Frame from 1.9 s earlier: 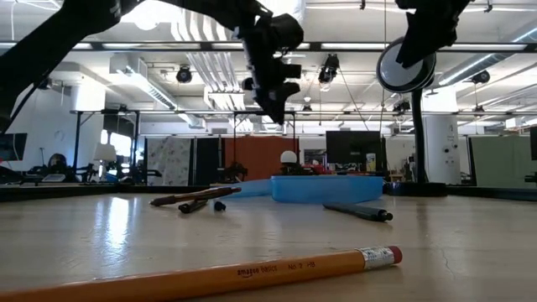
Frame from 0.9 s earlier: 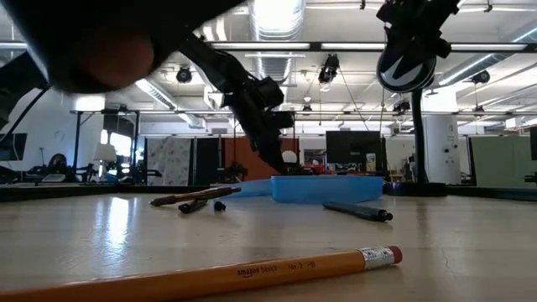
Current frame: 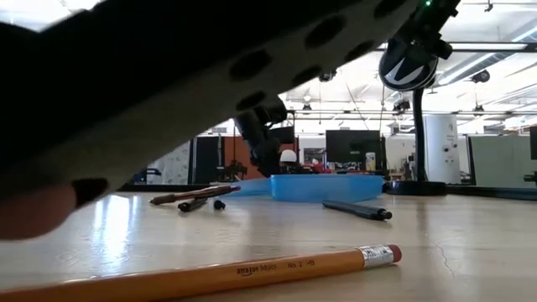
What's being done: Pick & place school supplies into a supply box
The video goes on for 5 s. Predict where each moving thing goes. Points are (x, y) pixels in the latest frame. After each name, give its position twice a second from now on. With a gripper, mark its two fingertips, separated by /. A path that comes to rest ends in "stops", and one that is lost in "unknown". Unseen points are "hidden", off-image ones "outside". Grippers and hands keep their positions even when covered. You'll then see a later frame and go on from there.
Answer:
blue plastic supply box: (327, 189) (305, 167) (316, 189) stops
robot's left gripper: (282, 189)/(283, 189) (271, 191)/(271, 191) (289, 146)/(290, 146) (308, 167)/(309, 167) (290, 147)/(299, 146) (218, 141)/(231, 139) (196, 156)/(197, 156) (187, 183)/(182, 185) (184, 192)/(177, 193) (188, 203)/(182, 205) (185, 212)/(182, 213)
robot's right gripper: (383, 77)/(395, 82) (383, 77)/(395, 82) (384, 75)/(397, 79) (394, 61)/(406, 66) (400, 63)/(410, 68) (400, 68)/(410, 73) (399, 77)/(407, 80) (394, 83)/(403, 87) (386, 86)/(396, 89) stops

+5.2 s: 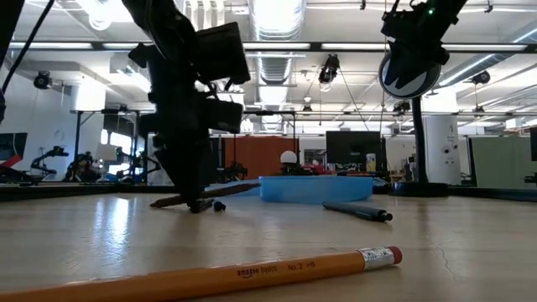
brown pen: (205, 195) (257, 137) (309, 158) hidden hidden hidden hidden hidden hidden hidden hidden
black pen: (201, 206) (204, 206) (204, 206) (204, 206) (204, 206) (204, 206) (204, 206) (206, 200) (208, 194) (211, 188) (276, 141)
robot's left gripper: (194, 206)/(193, 206) (279, 123)/(280, 121) (314, 158)/(316, 157) (310, 165)/(317, 162) (259, 130)/(270, 128) (191, 176)/(206, 174) (187, 195)/(203, 193) (192, 209)/(207, 206) (191, 214)/(201, 213) (207, 190)/(209, 190) (284, 131)/(284, 130)
robot's right gripper: (386, 86)/(396, 89) (391, 65)/(403, 71) (394, 59)/(406, 66) (395, 60)/(407, 67) (395, 61)/(407, 68) (398, 71)/(409, 77) (397, 71)/(409, 76) (397, 71)/(409, 76) (397, 71)/(409, 76) (397, 69)/(409, 75) (396, 66)/(408, 71)

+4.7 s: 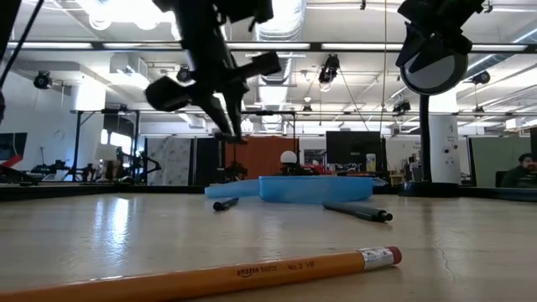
black pen: (231, 138) (305, 143) hidden hidden hidden hidden hidden hidden hidden hidden hidden
black pen: (226, 203) (226, 203) (226, 203) (226, 203) (226, 203) (226, 203) (226, 203) (223, 203) (220, 203) (250, 129) hidden
robot's left gripper: (236, 142)/(237, 141) (305, 143)/(306, 142) (311, 173)/(317, 172) (261, 130)/(271, 130) (199, 169)/(212, 169) (216, 175)/(237, 172) (220, 196)/(244, 193) (215, 212)/(239, 212) (218, 220)/(220, 220) (250, 131)/(251, 131) (309, 138)/(310, 138)

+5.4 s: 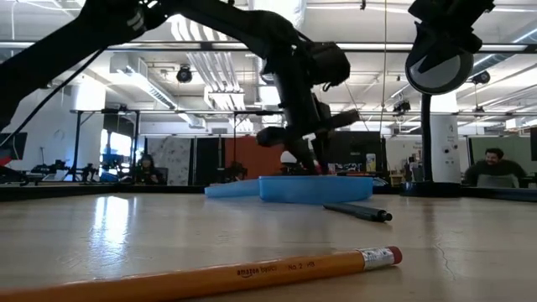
orange wooden pencil: (191, 280) (191, 280) (191, 280) (191, 280) (191, 280) (191, 280) (203, 255) (214, 229) (215, 212) (207, 209) (207, 209)
robot's left gripper: (316, 174)/(323, 172) (279, 104)/(292, 102) (256, 68)/(264, 50) (202, 49)/outside (69, 221)/(26, 219) outside outside (178, 217)/(178, 217) (230, 162)/(231, 162) (162, 188)/(162, 188) (132, 167)/(132, 167)

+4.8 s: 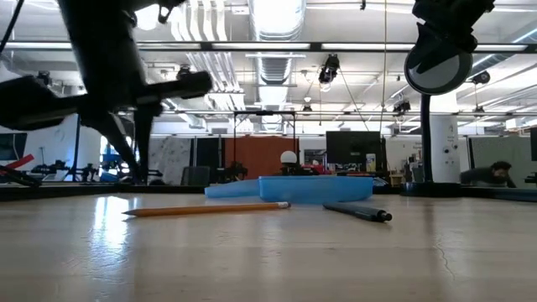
orange wooden pencil: (207, 209) (207, 209) (211, 209) (211, 209) (211, 209) (216, 200) (218, 196) stops
robot's left gripper: (144, 180)/(144, 180) (126, 187)/(126, 187) (128, 218)/(128, 218) (136, 193)/(136, 193) (132, 203)/(132, 203) (129, 218)/(129, 218) (137, 224)/(137, 224) stops
robot's right gripper: (408, 69)/(417, 73) (406, 68)/(416, 72) (399, 67)/(408, 75) (380, 60)/(388, 69) (374, 70)/(383, 79) (365, 58)/(370, 70) (348, 62)/(340, 75) (320, 79)/(305, 88) (300, 117)/(282, 120) (290, 156)/(272, 154) (287, 177)/(271, 174)

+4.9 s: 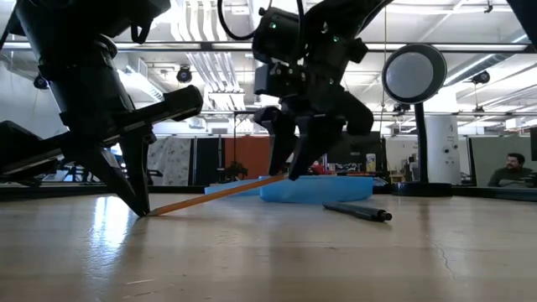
orange wooden pencil: (219, 195) (219, 195) (219, 195) (220, 194) (261, 169) (305, 156) (319, 174) hidden hidden hidden hidden
black click pen: (358, 211) (358, 211) (358, 211) (358, 211) (358, 211) (358, 211) (358, 211) (358, 211) (358, 211) (358, 211) (347, 213)
robot's left gripper: (137, 225)/(137, 225) (137, 225)/(137, 225) (138, 225)/(138, 225) (142, 223)/(142, 223) (188, 107)/(188, 107) (199, 80)/(199, 80) (202, 80)/(202, 80) (203, 80)/(203, 80) (203, 81)/(203, 81) (202, 81)/(202, 81) (163, 66)/(163, 66)
robot's right gripper: (290, 178)/(272, 175) (288, 184)/(274, 181) (285, 184)/(275, 182) (281, 184)/(280, 183) (291, 131)/(290, 130) (347, 148)/(346, 148) (358, 171)/(356, 170) (356, 171)/(351, 168) (359, 131)/(361, 134) (363, 158)/(373, 161) (335, 196)/(354, 197)

